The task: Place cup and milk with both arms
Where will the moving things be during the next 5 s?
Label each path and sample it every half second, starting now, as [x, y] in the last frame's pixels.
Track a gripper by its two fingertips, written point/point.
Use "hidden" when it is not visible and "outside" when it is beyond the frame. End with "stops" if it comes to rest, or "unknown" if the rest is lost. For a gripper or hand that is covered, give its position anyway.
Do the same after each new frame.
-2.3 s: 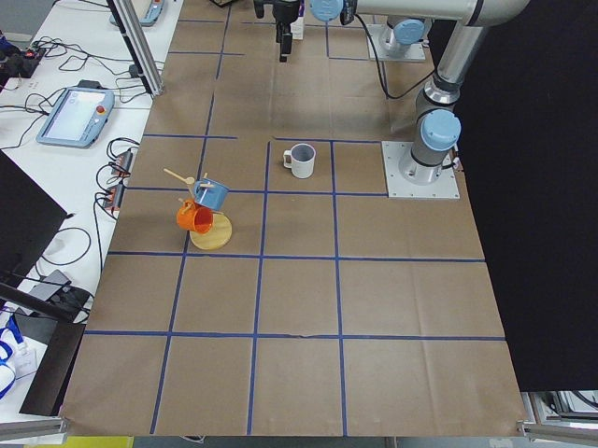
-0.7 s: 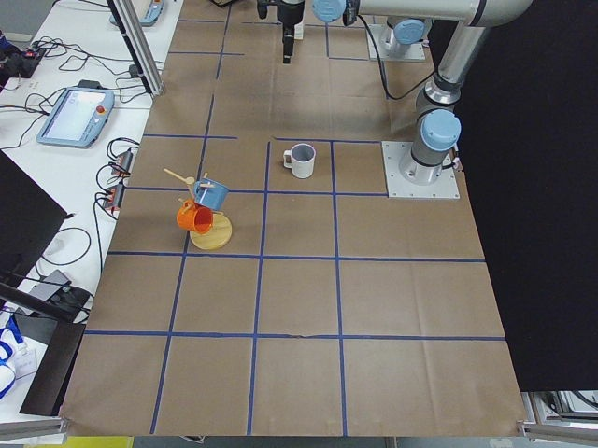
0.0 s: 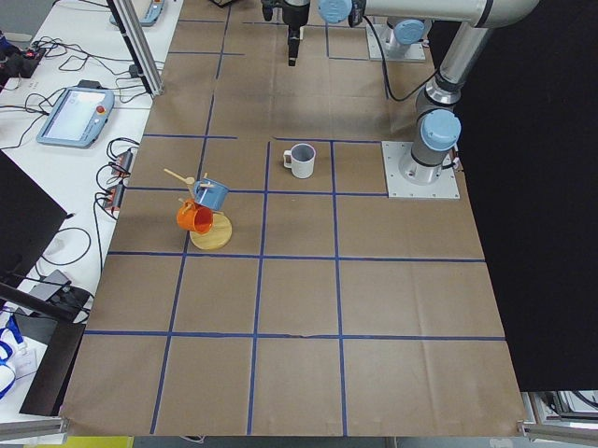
white mug: [301, 161] [301, 161] [301, 161] [301, 161] [301, 161] [301, 161] [301, 161] [301, 161] [301, 161] [294, 157] [280, 140]
robot's left gripper: [292, 66]/[292, 49] [305, 88]/[305, 74] [313, 123]/[315, 106] [315, 150]/[316, 131] [317, 160]/[316, 140] [307, 170]/[307, 151] [305, 173]/[307, 154] [304, 173]/[305, 158] [303, 169]/[303, 165] [298, 166]/[298, 165] [284, 144]/[284, 144]

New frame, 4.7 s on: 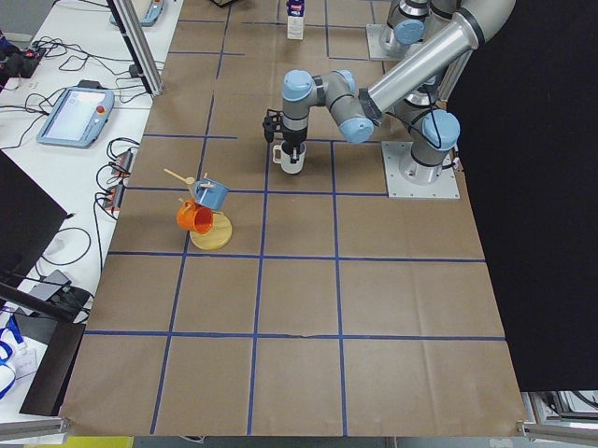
white mug: [291, 156] [275, 133] [260, 110] [247, 92] [242, 90] [237, 88] stops
robot's left gripper: [294, 162]/[294, 161] [279, 135]/[279, 134] [261, 111]/[261, 111] [247, 95]/[247, 94] [242, 92]/[242, 91] [236, 92]/[236, 91] [234, 92]/[234, 91] [235, 94]/[235, 94] [234, 96]/[235, 91] [237, 93]/[238, 79] [262, 93]/[265, 78]
robot's right gripper: [300, 1]/outside [300, 1]/outside [300, 1]/outside [300, 1]/outside [300, 1]/outside [300, 1]/outside [301, 3]/outside [302, 7]/outside [300, 6]/outside outside outside

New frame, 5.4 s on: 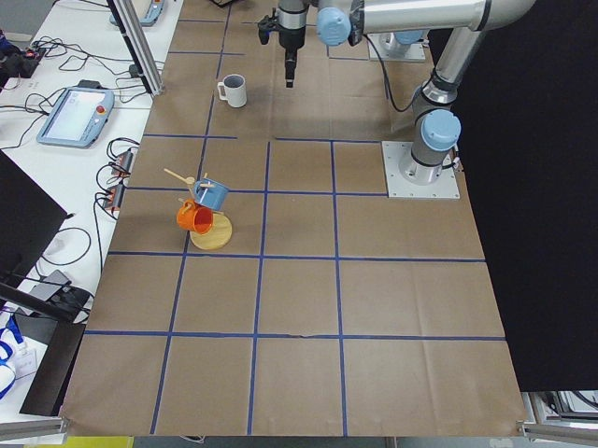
blue and white milk carton: hidden hidden [295, 18] [295, 18] [295, 18] [295, 18] [295, 18] [295, 18] [289, 12] [277, 7] [256, 18]
robot's left gripper: [291, 86]/[292, 69] [316, 71]/[315, 53] [321, 72]/[321, 53] [320, 72]/[321, 53] [317, 74]/[318, 55] stops
robot's right gripper: outside outside outside outside outside outside [291, 3]/outside [293, 6]/outside [290, 2]/outside outside outside

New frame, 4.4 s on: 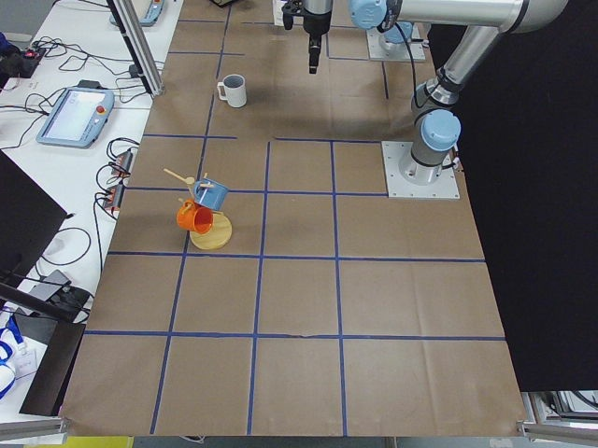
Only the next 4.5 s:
blue and white milk carton: [281, 5] [261, 15] [242, 26] [236, 40] [230, 54] [228, 60] stops
robot's right gripper: outside outside [240, 17]/[239, 11] [229, 49]/[228, 43] [229, 56]/[228, 46] [230, 48]/[228, 33] [243, 17]/[240, 3] outside outside outside

